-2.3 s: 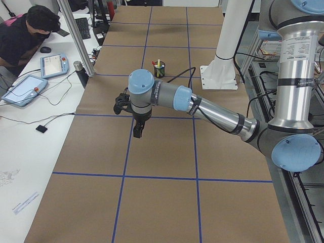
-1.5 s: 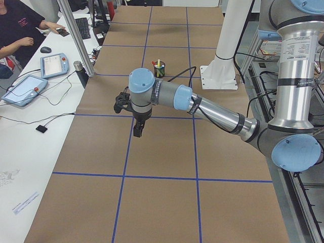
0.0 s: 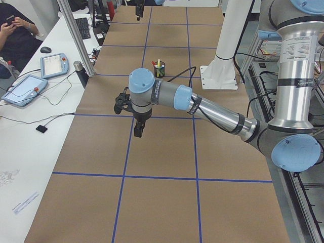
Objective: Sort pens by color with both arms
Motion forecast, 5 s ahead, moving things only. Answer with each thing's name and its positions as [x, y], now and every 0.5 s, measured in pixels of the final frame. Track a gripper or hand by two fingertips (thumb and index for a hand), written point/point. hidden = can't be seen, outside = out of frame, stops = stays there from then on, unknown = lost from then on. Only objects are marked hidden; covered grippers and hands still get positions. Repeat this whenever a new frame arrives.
hand on the right: [15, 18]/[12, 22] [13, 16]/[11, 20] [11, 14]/[10, 19] [10, 14]/[9, 18] [10, 13]/[9, 18] [9, 13]/[8, 17] [9, 13]/[8, 17] [9, 14]/[9, 17] [10, 12]/[9, 15] [13, 9]/[10, 13] [12, 10]/[10, 14]
robot's left gripper: [140, 135]/[145, 118] [140, 135]/[145, 118] [140, 135]/[145, 119] [140, 135]/[145, 119] [139, 135]/[144, 119] [139, 135]/[144, 118] [138, 134]/[143, 117] [136, 132]/[142, 116] [134, 131]/[140, 115] stops
robot's right gripper: [139, 21]/[142, 18] [144, 31]/[148, 28] [150, 38]/[154, 33] [152, 45]/[157, 40] [151, 53]/[157, 49] [155, 59]/[161, 54] [159, 62]/[165, 57] [160, 63]/[166, 59] [161, 64]/[167, 60] stops

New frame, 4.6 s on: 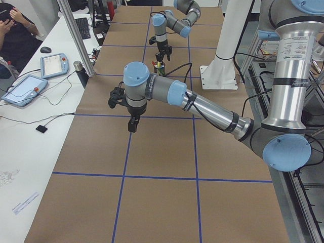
hand on the right: [14, 8]/[10, 12] [12, 10]/[10, 14] [10, 13]/[9, 16] [9, 14]/[9, 18] [10, 15]/[9, 19] stops

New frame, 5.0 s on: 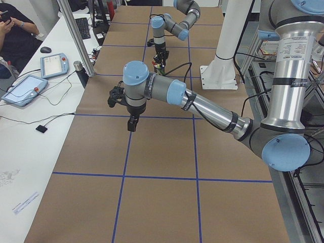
blue pen: [160, 70] [160, 69] [160, 69] [160, 69] [161, 68] [162, 66] [163, 62] [164, 56] [158, 51] [148, 45] [139, 49]
hand on the left: [9, 21]/[13, 22] [10, 21]/[14, 22] [10, 21]/[14, 22] [5, 20]/[11, 24] [2, 19]/[9, 26] outside outside outside outside outside outside
hand on the right: [10, 17]/[10, 20] [9, 12]/[8, 15] [8, 9]/[6, 11] [9, 13]/[6, 16] [11, 17]/[6, 20] [11, 17]/[6, 21] [9, 17]/[6, 21] [7, 16]/[4, 20] [9, 16]/[5, 20] [12, 17]/[6, 19] [8, 16]/[4, 20]
robot's left gripper: [133, 130]/[139, 114] [133, 130]/[139, 114] [133, 130]/[139, 114] [133, 130]/[139, 114] [133, 130]/[139, 114] [133, 130]/[139, 114] [133, 130]/[139, 114] [133, 131]/[139, 115] [132, 131]/[137, 115] [130, 128]/[135, 112] [125, 117]/[127, 101]
robot's right gripper: [161, 68]/[164, 66] [161, 68]/[164, 66] [163, 66]/[165, 65] [163, 66]/[165, 65] [163, 66]/[165, 65] [165, 63]/[166, 62] [167, 58]/[168, 57] [167, 53]/[169, 52] [163, 47]/[165, 46] [153, 42]/[154, 42] [144, 45]/[145, 44]

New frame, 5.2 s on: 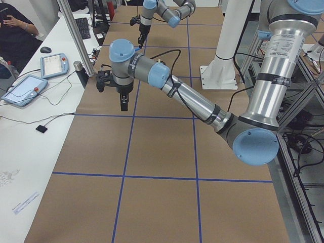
blue pen: [135, 51] [136, 58] [137, 65] stops
robot's left gripper: [125, 110]/[125, 94] [127, 95]/[126, 80] [128, 91]/[126, 77] [128, 91]/[126, 76] [128, 87]/[125, 73] [130, 74]/[125, 62] [133, 65]/[125, 55] [135, 60]/[128, 52] [138, 59]/[134, 51] [140, 59]/[139, 52] [143, 63]/[143, 57]
robot's right gripper: [140, 48]/[141, 47] [137, 56]/[138, 55] [139, 59]/[139, 58] [140, 61]/[140, 59] [139, 59]/[140, 54] [137, 48]/[138, 43] [134, 37]/[135, 33] [133, 33]/[135, 30] stops

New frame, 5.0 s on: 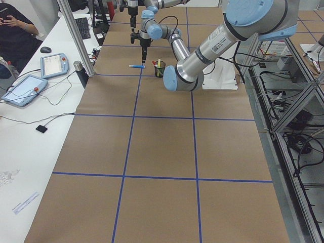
robot's left gripper: [144, 63]/[144, 57] [148, 64]/[148, 58] [150, 65]/[151, 60] [153, 64]/[152, 59] [154, 64]/[154, 60] [154, 64]/[154, 61] [153, 65]/[153, 62] [152, 66]/[152, 63] [152, 66]/[152, 63] stops

